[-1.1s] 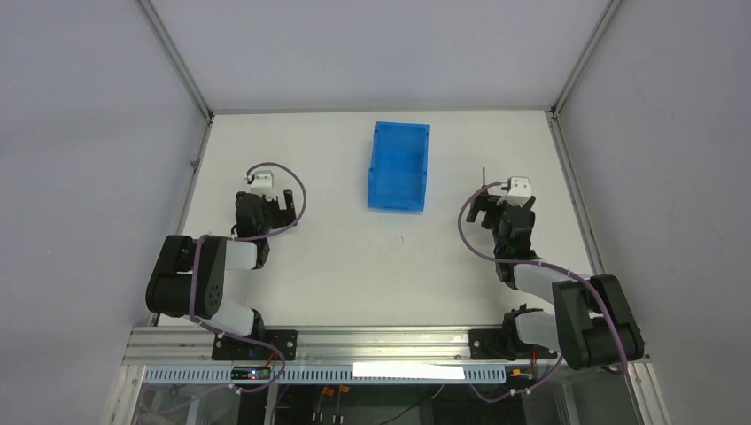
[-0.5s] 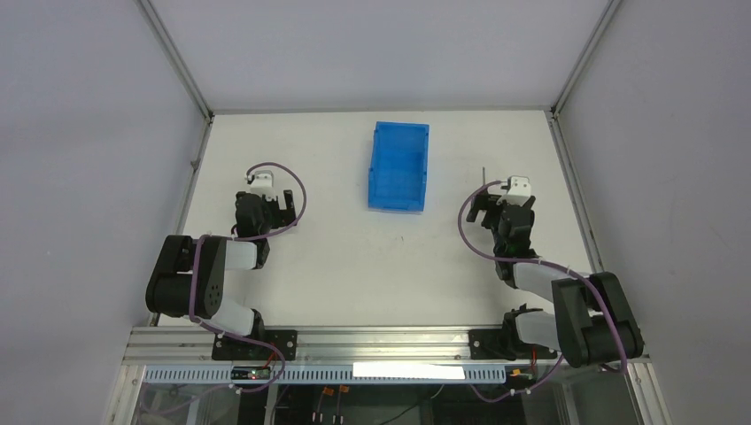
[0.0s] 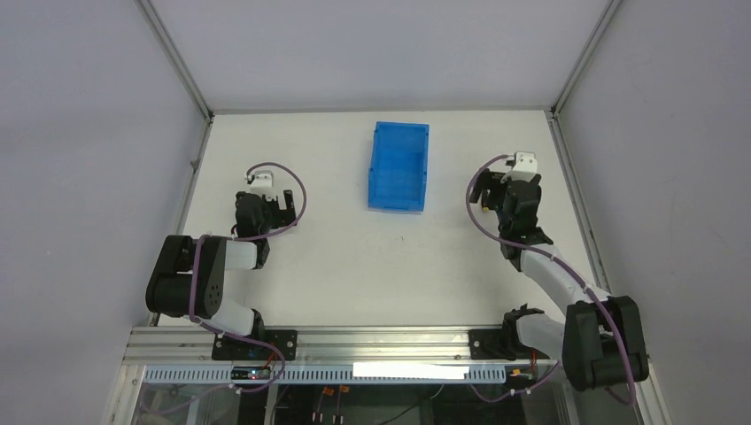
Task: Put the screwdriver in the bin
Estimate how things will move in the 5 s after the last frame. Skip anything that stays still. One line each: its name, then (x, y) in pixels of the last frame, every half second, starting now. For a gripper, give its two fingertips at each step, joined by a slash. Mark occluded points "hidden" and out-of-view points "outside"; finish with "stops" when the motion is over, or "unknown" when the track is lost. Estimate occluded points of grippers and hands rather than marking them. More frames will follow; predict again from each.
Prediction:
screwdriver with black and yellow handle: (485, 190) (485, 190) (485, 190) (485, 190) (485, 190) (485, 190) (485, 190) (493, 165) (501, 140) (512, 108) (486, 99)
right gripper: (473, 201)/(489, 208) (484, 161)/(505, 168) (500, 123)/(524, 131) (489, 126)/(513, 133) (477, 139)/(498, 144) (471, 176)/(490, 180) (471, 200)/(486, 204) (482, 178)/(495, 181) (494, 155)/(504, 157) (505, 125)/(515, 128) (478, 118)/(489, 121)

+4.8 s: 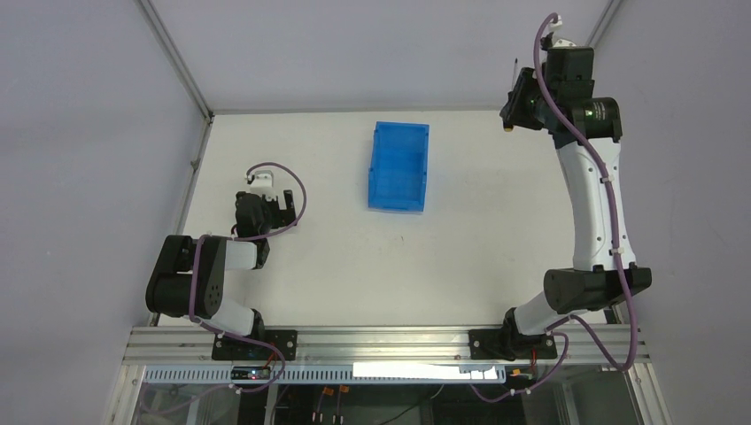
screwdriver with black and yellow handle: (512, 97) (443, 101) (401, 112) (395, 150) (398, 178) stops
right gripper: (503, 116)/(514, 120) (438, 120)/(448, 123) (397, 131)/(408, 132) (392, 165)/(401, 165) (392, 190)/(404, 190) (386, 189)/(405, 189) (383, 168)/(404, 169) (384, 133)/(405, 134) (393, 124)/(417, 126) (433, 116)/(459, 118) (488, 115)/(514, 120)

